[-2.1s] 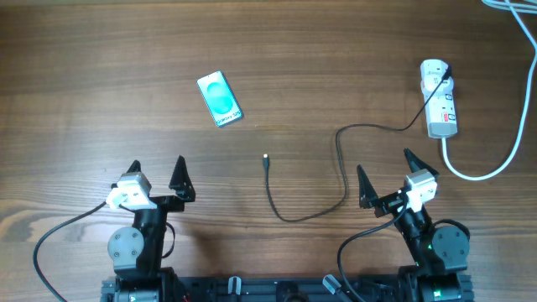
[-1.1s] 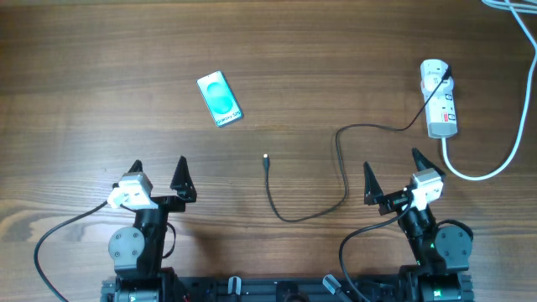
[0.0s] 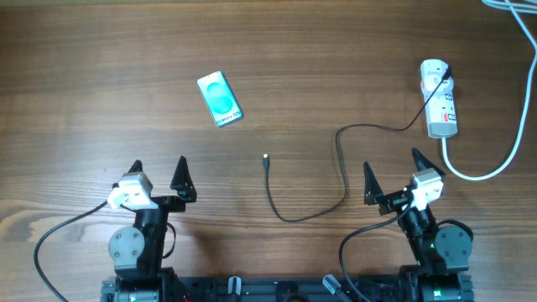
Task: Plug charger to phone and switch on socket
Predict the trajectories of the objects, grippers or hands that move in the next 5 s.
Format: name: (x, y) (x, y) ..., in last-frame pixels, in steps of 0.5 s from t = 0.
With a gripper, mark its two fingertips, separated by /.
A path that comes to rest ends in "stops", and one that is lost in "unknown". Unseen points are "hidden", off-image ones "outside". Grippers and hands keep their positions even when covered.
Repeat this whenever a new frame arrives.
robot's left gripper: (140, 161)/(182, 158) (140, 161)/(182, 158) (140, 161)/(182, 158) (140, 161)/(182, 158) (139, 160)/(181, 157) (139, 160)/(181, 157) (125, 161)/(172, 157) (148, 125)/(190, 117) (175, 88)/(191, 82) (202, 102)/(202, 102) (189, 118)/(217, 106)

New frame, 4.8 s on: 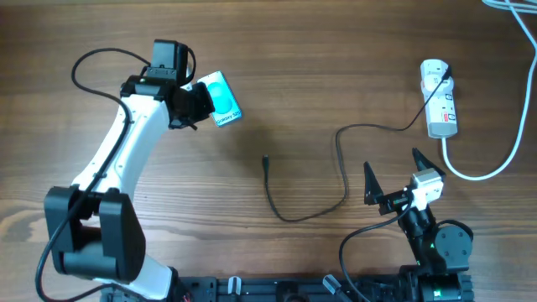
smartphone with turquoise screen: (220, 99) (220, 99) (220, 99) (218, 101) (216, 104) (213, 107) (214, 109) (214, 110) stops
robot's left gripper: (201, 112)/(206, 110) (185, 116)/(220, 100) (204, 105)/(238, 91) (205, 114)/(239, 102) (202, 113)/(233, 101) (205, 126)/(230, 117) (204, 125)/(238, 115) (199, 150)/(233, 143) (198, 126)/(234, 118) (202, 122)/(231, 118) (204, 136)/(240, 134)

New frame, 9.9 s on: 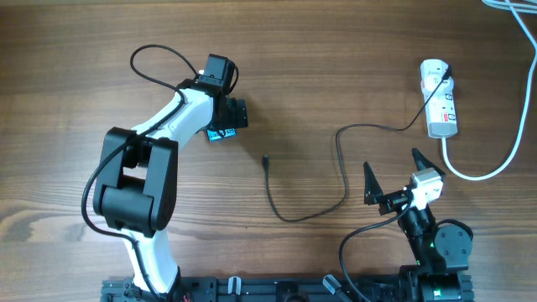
smartphone with turquoise screen: (216, 113) (216, 113) (216, 113) (217, 113) (217, 112) (222, 110) (222, 110) (222, 112) (222, 113) (225, 117) (227, 120)
robot's left gripper: (203, 124)/(239, 120) (203, 124)/(239, 120) (203, 124)/(239, 120) (203, 124)/(239, 120) (205, 117)/(241, 112) (208, 104)/(243, 97) (204, 117)/(236, 112) (203, 122)/(237, 118) (208, 123)/(234, 120) (212, 127)/(237, 124) (211, 123)/(247, 119)

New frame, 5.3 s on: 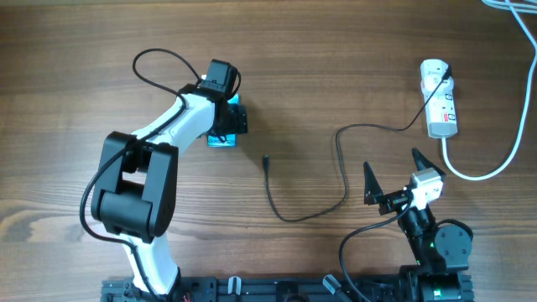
smartphone with turquoise screen: (224, 120) (223, 120) (226, 121) (228, 121) (228, 121) (228, 127) (227, 136) (227, 136) (224, 137) (221, 137) (219, 129)
robot's left gripper: (205, 128)/(238, 125) (209, 127)/(238, 126) (213, 125)/(242, 125) (215, 121)/(250, 120) (216, 118)/(246, 117) (215, 127)/(241, 127) (210, 136)/(242, 134) (209, 136)/(242, 134) (208, 136)/(240, 134) (208, 136)/(237, 135) (206, 135)/(231, 130)

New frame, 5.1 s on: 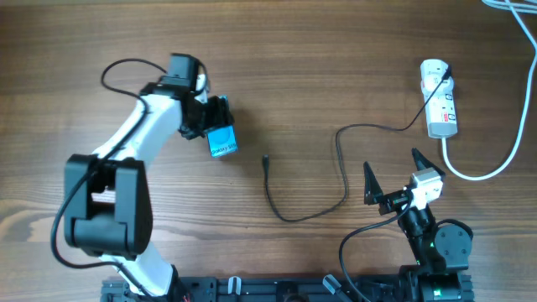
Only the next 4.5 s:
smartphone with turquoise screen: (218, 128) (232, 128) (240, 128) (240, 128) (237, 122) (250, 127) (249, 116) (249, 105) (248, 102) (252, 105)
robot's left gripper: (208, 128)/(231, 120) (224, 132)/(241, 119) (232, 133)/(247, 118) (233, 132)/(247, 118) (229, 127)/(244, 114) (244, 131)/(257, 118) (255, 138)/(271, 129) (251, 107)/(257, 100) (252, 101)/(252, 96) (255, 100)/(255, 100)
robot's right gripper: (366, 163)/(411, 149) (367, 163)/(413, 148) (343, 185)/(379, 154) (346, 141)/(377, 124) (315, 118)/(332, 120) (252, 144)/(272, 142) (259, 144)/(264, 146) (261, 124)/(262, 124) (256, 119)/(257, 119) (255, 120)/(259, 121)

